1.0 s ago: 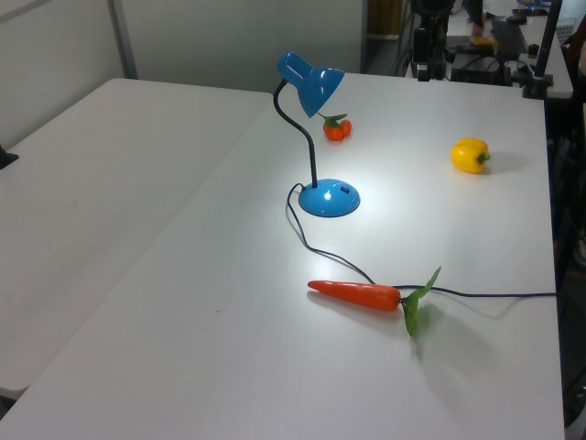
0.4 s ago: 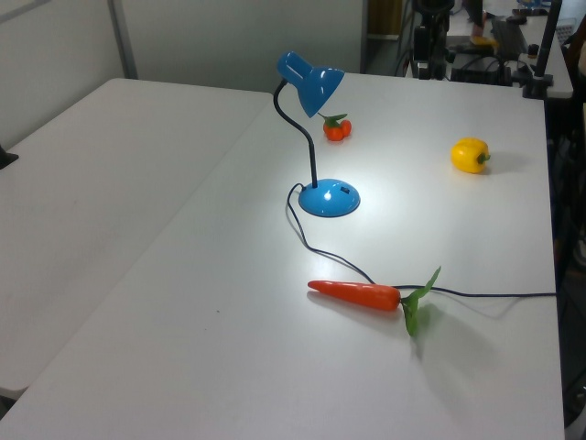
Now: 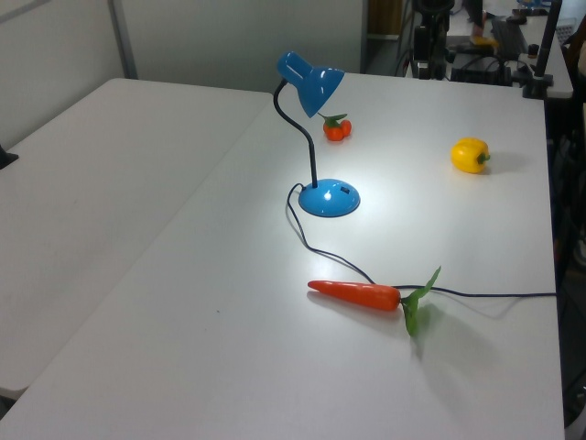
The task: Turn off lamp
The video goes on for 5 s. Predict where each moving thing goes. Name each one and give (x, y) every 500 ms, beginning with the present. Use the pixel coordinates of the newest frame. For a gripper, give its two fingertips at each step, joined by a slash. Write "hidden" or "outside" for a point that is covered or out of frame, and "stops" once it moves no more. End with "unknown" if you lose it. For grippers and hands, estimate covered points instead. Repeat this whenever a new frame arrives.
gripper: (438, 59)/(425, 78) (438, 59)/(425, 78) (437, 59)/(424, 78) (433, 72)/(428, 79) (426, 77)/(426, 78) (408, 101)/(408, 101) (391, 133)/(391, 134) (375, 158)/(375, 159) (359, 179)/(359, 179) (353, 183)/(353, 184) (352, 185)/(352, 186)

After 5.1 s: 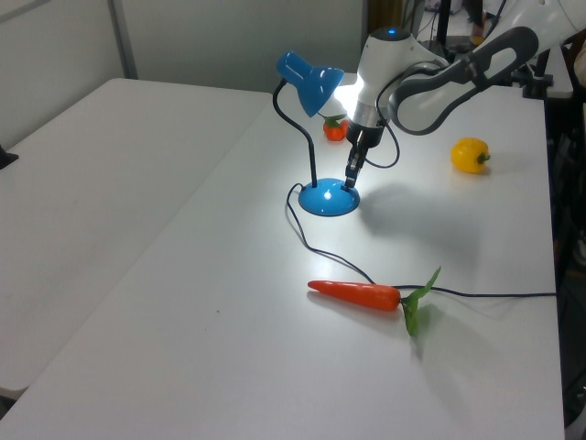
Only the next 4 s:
gripper: (351, 186)/(351, 186) (352, 186)/(352, 187) (352, 187)/(351, 187) (350, 187)/(350, 188) (349, 188)/(349, 189) (360, 191)/(360, 191) (395, 158)/(395, 158) (416, 98)/(416, 98) (426, 72)/(423, 77)

